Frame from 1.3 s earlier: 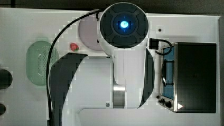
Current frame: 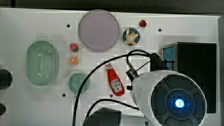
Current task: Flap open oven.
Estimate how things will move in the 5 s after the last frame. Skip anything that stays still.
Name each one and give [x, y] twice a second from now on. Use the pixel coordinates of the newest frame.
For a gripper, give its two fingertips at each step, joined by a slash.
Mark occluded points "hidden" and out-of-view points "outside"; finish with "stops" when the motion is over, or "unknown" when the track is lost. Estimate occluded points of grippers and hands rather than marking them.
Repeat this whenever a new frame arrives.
blue oven door with black handle: [168, 73] [168, 73] [168, 73] [168, 73] [168, 73] [168, 73] [167, 73] [160, 72] [151, 72] [149, 72] [149, 71]
gripper: [141, 89]/[136, 83] [156, 86]/[149, 82] [179, 78]/[172, 76] [178, 79]/[172, 77] [174, 77]/[169, 77] [174, 77]/[169, 76] [167, 75]/[161, 75] [154, 72]/[149, 72] [142, 71]/[137, 72] [136, 74]/[132, 74] [130, 68]/[125, 66]

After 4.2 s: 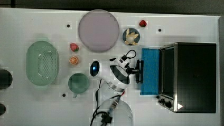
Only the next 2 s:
gripper: [139, 72]/[134, 73] [135, 73]/[131, 73] [129, 64]/[124, 62] [124, 67]/[120, 63] [125, 78]/[120, 72]

